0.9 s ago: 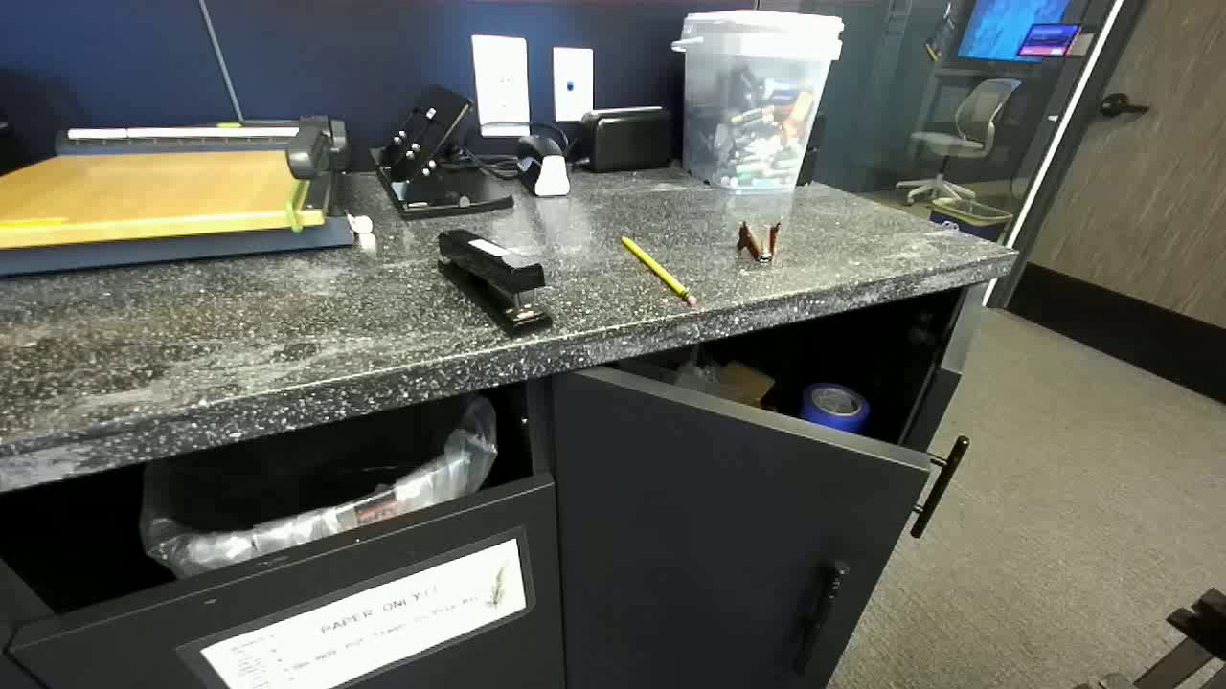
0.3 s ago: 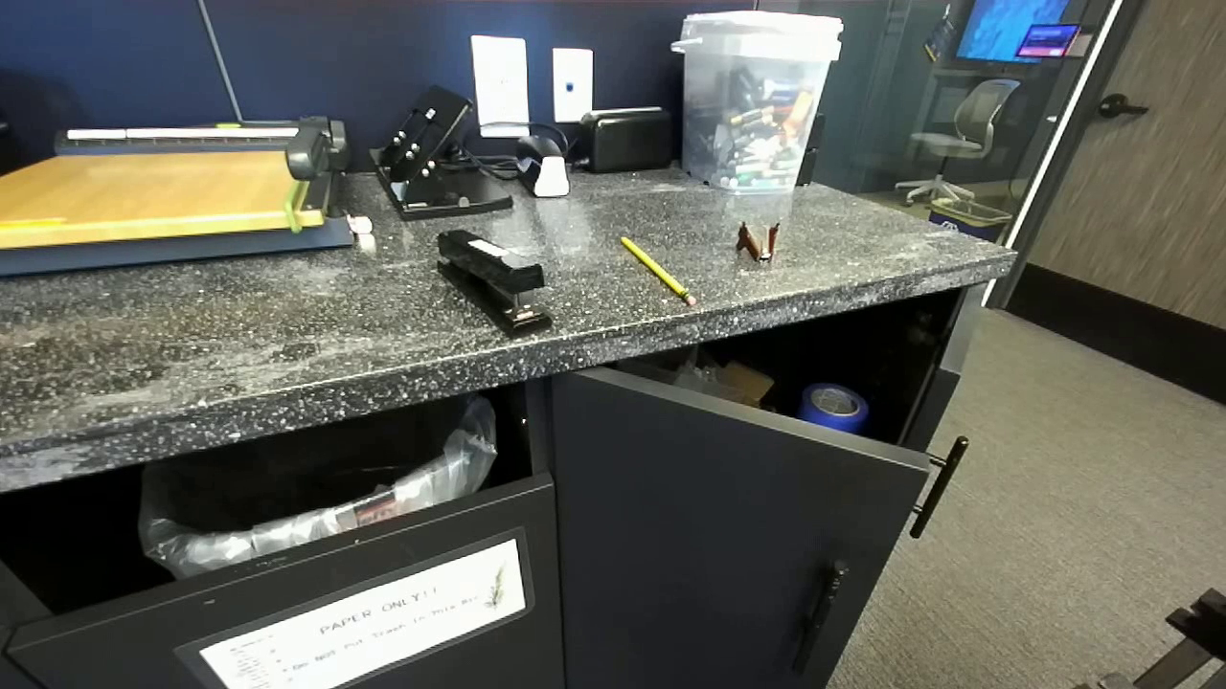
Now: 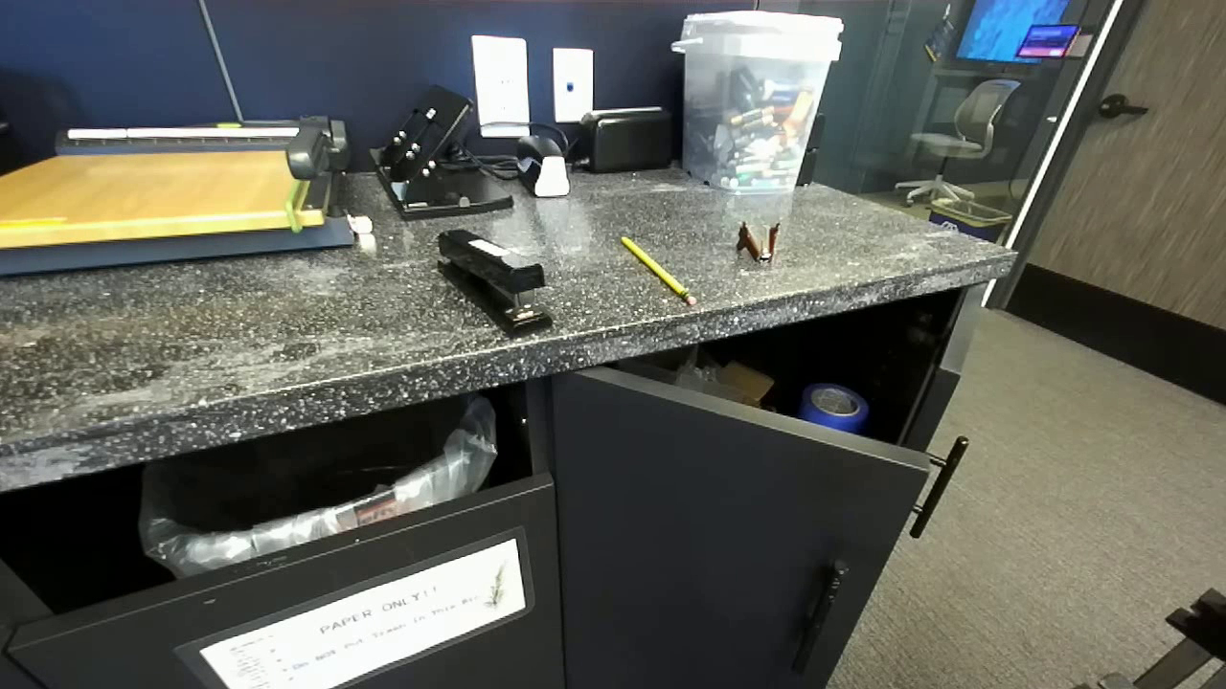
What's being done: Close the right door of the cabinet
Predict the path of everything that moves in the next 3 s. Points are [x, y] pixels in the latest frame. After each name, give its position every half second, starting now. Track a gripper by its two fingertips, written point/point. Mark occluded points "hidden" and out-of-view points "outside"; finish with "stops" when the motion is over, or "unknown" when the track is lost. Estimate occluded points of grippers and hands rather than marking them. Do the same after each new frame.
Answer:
dark cabinet door with bar handle: [912, 452] [912, 452] [912, 452] [912, 452] [895, 446] [873, 440] [851, 433]
robot gripper: outside [1163, 348]/[1224, 333] [1015, 399]/[1084, 376] [927, 401]/[999, 380] [908, 408]/[980, 387] [904, 419]/[975, 397] [899, 429]/[970, 406]

